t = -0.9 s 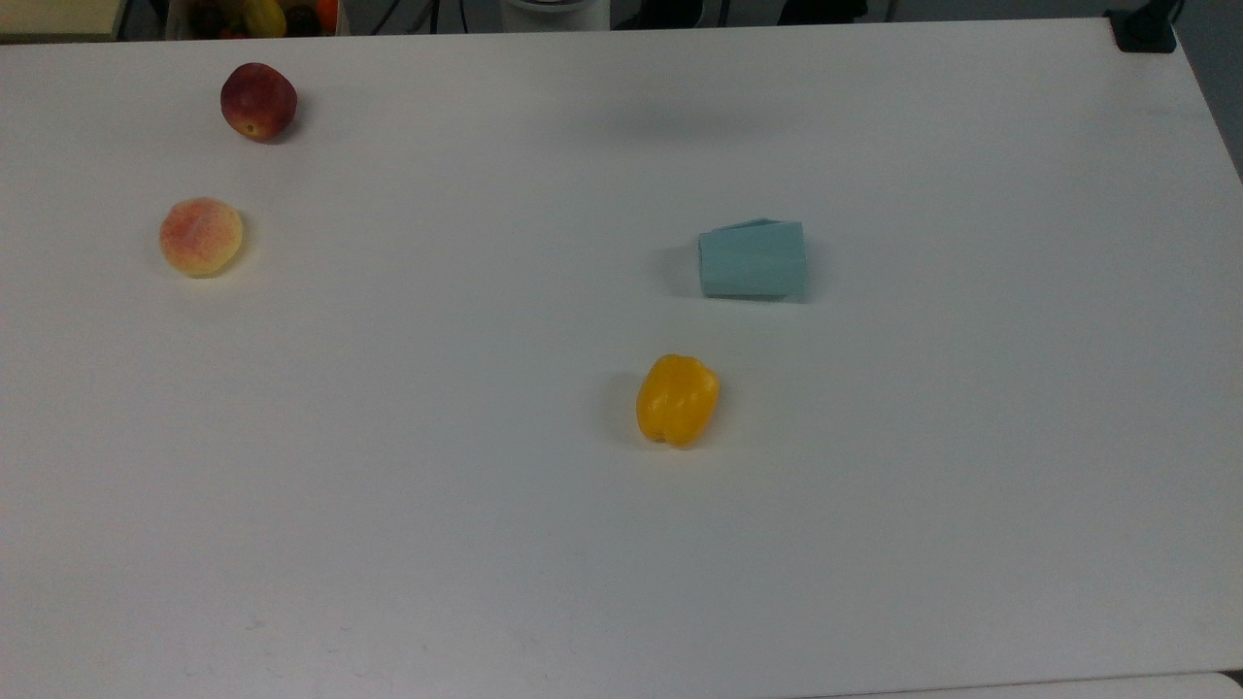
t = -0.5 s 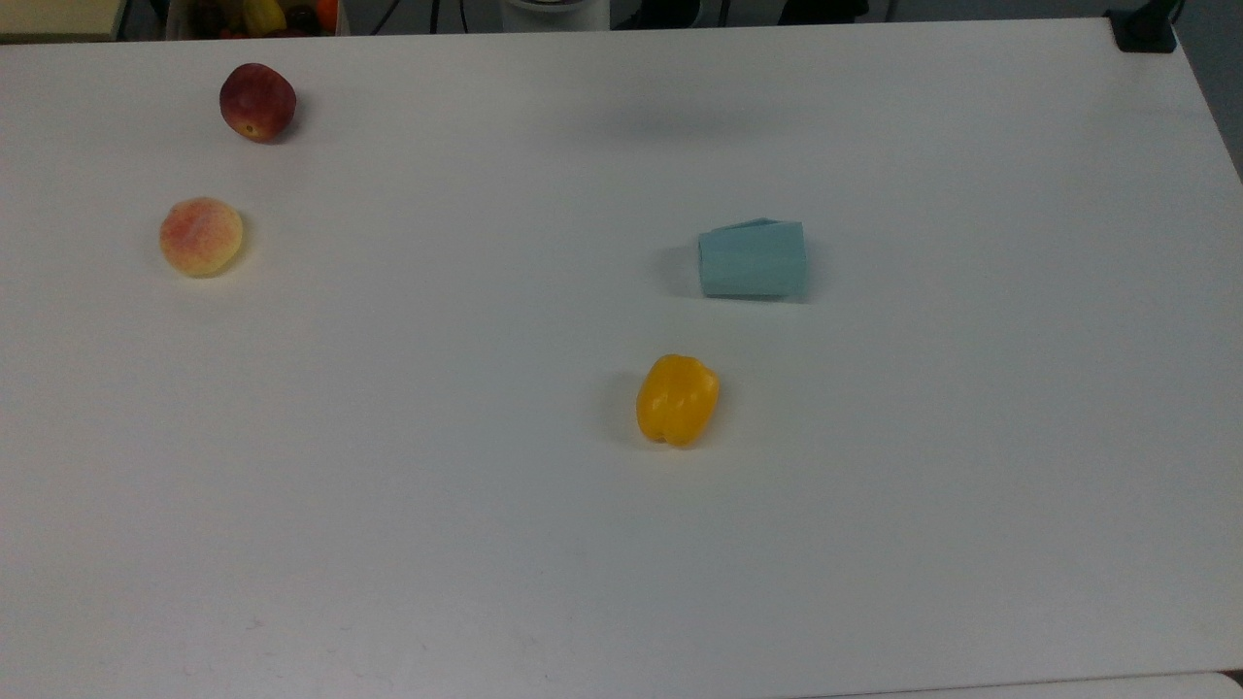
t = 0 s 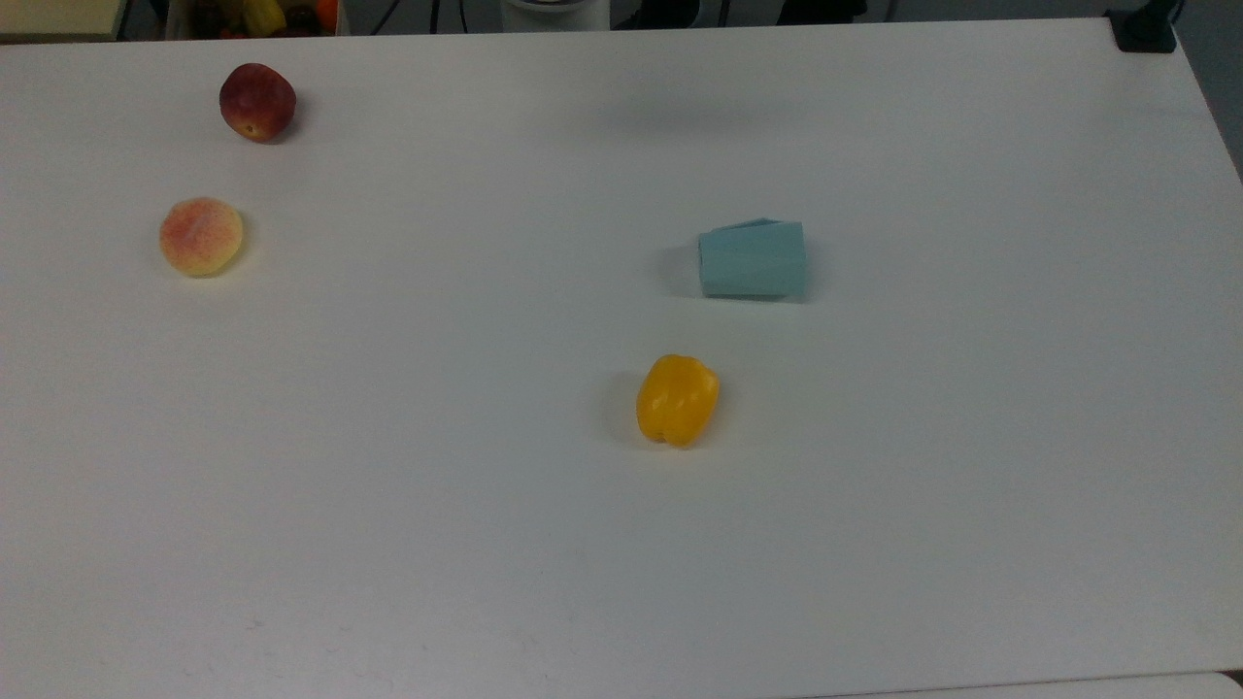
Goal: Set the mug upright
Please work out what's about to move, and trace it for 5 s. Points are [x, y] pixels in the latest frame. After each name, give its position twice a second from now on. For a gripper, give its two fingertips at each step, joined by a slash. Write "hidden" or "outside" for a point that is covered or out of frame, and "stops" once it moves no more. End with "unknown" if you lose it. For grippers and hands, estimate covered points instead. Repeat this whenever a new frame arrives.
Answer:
teal hexagonal mug: [754, 260] [754, 260] [754, 260] [754, 260] [754, 260] [745, 259] [707, 255] [694, 245] [695, 209] [663, 198] [565, 225]
gripper: outside outside [685, 80]/[774, 96] [764, 171]/[838, 200] [771, 225]/[834, 255] [728, 212]/[785, 249] [700, 221]/[733, 246] [678, 227]/[687, 233] [672, 183]/[679, 185] [618, 191]/[627, 190] [503, 212]/[512, 211]

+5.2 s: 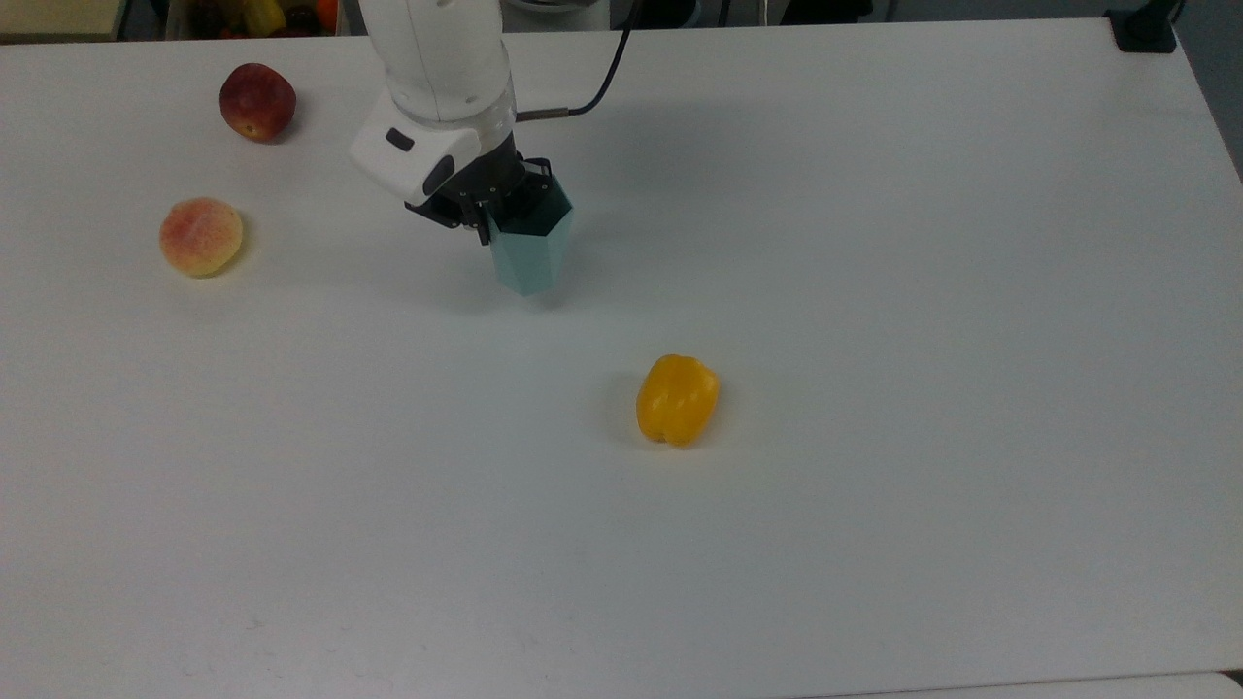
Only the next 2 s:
gripper: [493, 241]/[501, 240] [485, 268]/[493, 265] [465, 275]/[513, 258] [441, 163]/[538, 147] outside

